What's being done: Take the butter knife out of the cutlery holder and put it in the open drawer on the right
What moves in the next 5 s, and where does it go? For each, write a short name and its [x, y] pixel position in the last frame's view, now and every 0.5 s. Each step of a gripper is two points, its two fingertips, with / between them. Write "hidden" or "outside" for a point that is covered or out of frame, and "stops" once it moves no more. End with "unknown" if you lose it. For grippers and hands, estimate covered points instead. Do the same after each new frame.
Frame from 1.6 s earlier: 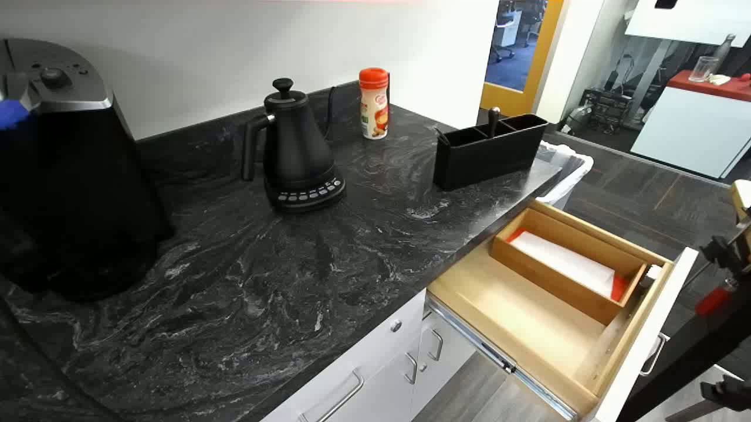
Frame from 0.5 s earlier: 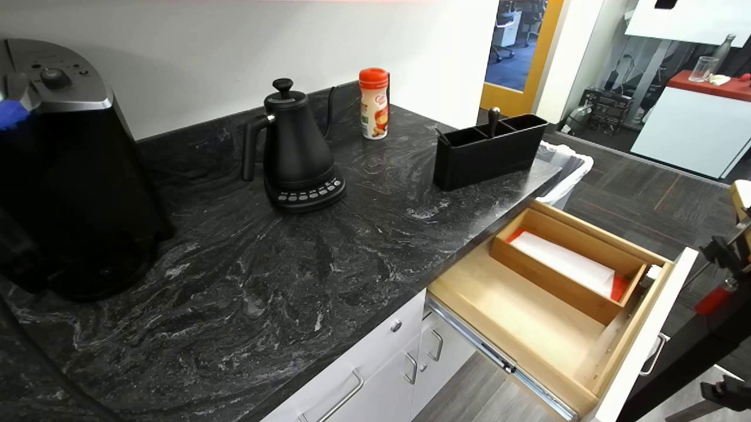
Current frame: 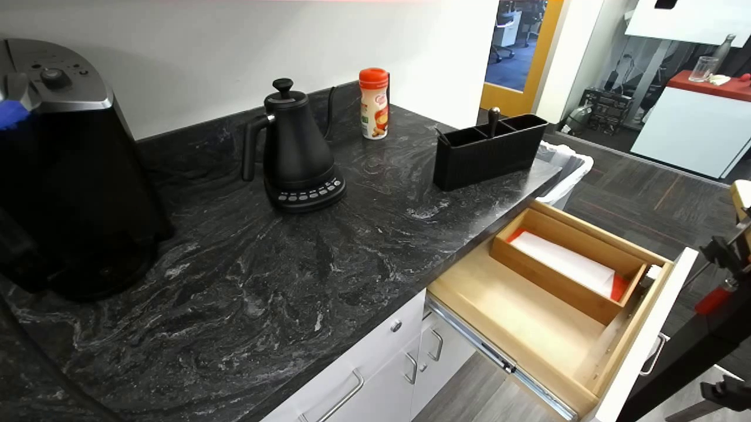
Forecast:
gripper: outside/[663, 7] [674, 2]/[658, 14] [579, 77]/[573, 99] [524, 111]/[525, 138] [492, 110]/[496, 139] [475, 101]/[480, 132] [473, 96]/[476, 129] [482, 98]/[479, 130] [487, 108]/[481, 141] [490, 103]/[482, 140] [492, 104]/[485, 139]

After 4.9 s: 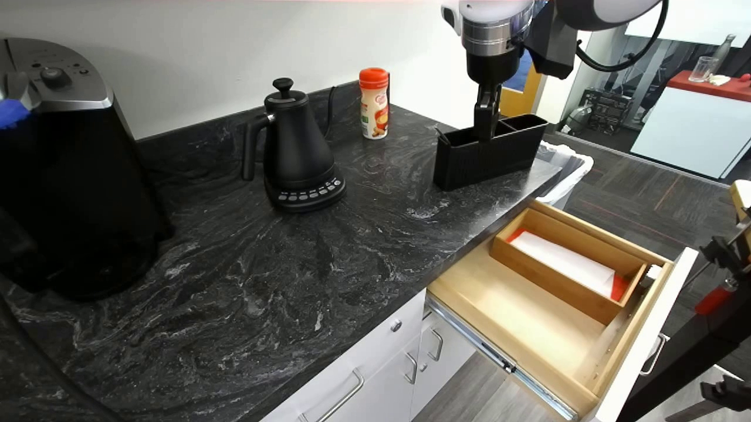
silver butter knife: [490, 136] [493, 135] [495, 134] [498, 131] [505, 120] [509, 123] [512, 126] [510, 130] [502, 134] stops
gripper: [493, 103]/[485, 139] [491, 114]/[486, 135] [491, 120]/[490, 126] [499, 115]/[498, 121] [507, 97]/[507, 104] [508, 97]/[508, 104] [516, 92]/[517, 108] [521, 98]/[521, 101] [517, 87]/[519, 107] [511, 65]/[514, 104] [512, 57]/[515, 98]

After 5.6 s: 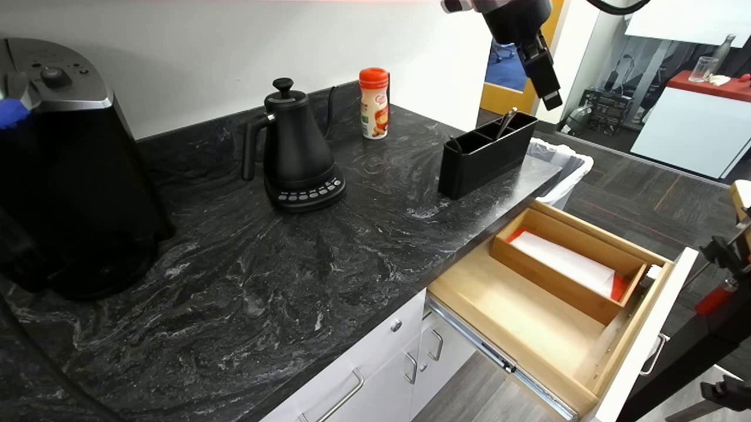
silver butter knife: [500, 135] [500, 135] [500, 135] [500, 135] [500, 135] [500, 135] [500, 135] [499, 134] [503, 124] [516, 65] [539, 29]
gripper: [540, 74]/[552, 105] [519, 93]/[535, 123] [494, 112]/[512, 143] [486, 108]/[510, 140] [478, 104]/[503, 137] [478, 100]/[502, 134] [484, 110]/[497, 128] [490, 119]/[493, 123] [496, 126]/[498, 130] [517, 54]/[518, 59] [554, 2]/[554, 6]

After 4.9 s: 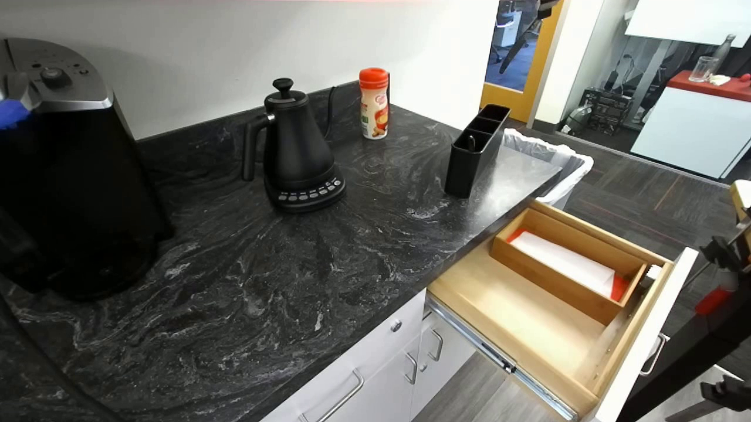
silver butter knife: [529, 29] [566, 28] [601, 28] [597, 60] [594, 93] [593, 115] [603, 131] [614, 129] [607, 109] [604, 111] [613, 126]
gripper: [542, 9]/[543, 14] [577, 8]/[578, 12] [613, 7]/[613, 9] [627, 43]/[627, 44] [599, 89]/[599, 92] [599, 110]/[598, 113] [601, 124]/[601, 126] [619, 120]/[618, 122] [614, 101]/[613, 102] [607, 104]/[607, 105] [618, 120]/[618, 121]

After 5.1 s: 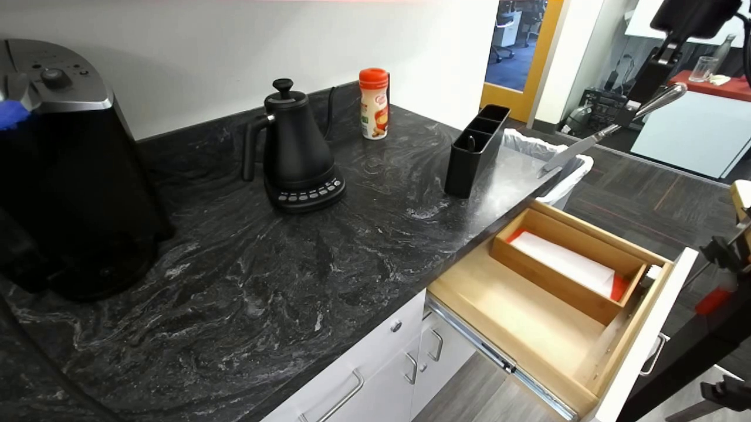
silver butter knife: [614, 128] [619, 156] [632, 185] [632, 202] [612, 202] [603, 210] [606, 219] [613, 221] [619, 221] [617, 224] [604, 243]
gripper: [620, 123]/[620, 124] [630, 150]/[630, 151] [641, 180]/[641, 181] [653, 204]/[653, 206] [619, 195]/[619, 197] [611, 206]/[610, 208] [616, 217]/[616, 219] [625, 218]/[624, 221] [632, 218]/[632, 221] [630, 216]/[630, 219] [609, 206]/[608, 208]

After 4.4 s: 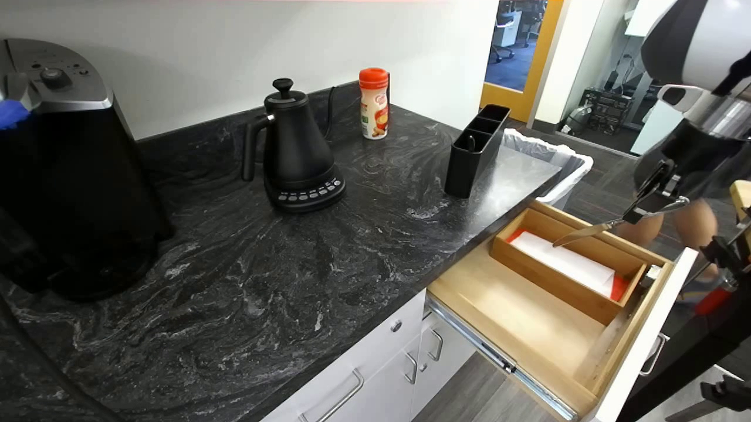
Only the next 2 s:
silver butter knife: [620, 220] [607, 239] [594, 258] [586, 271] [586, 271]
gripper: [632, 218]/[632, 220] [612, 208]/[612, 210] [602, 200]/[601, 206] [607, 194]/[604, 211] [619, 193]/[615, 215]

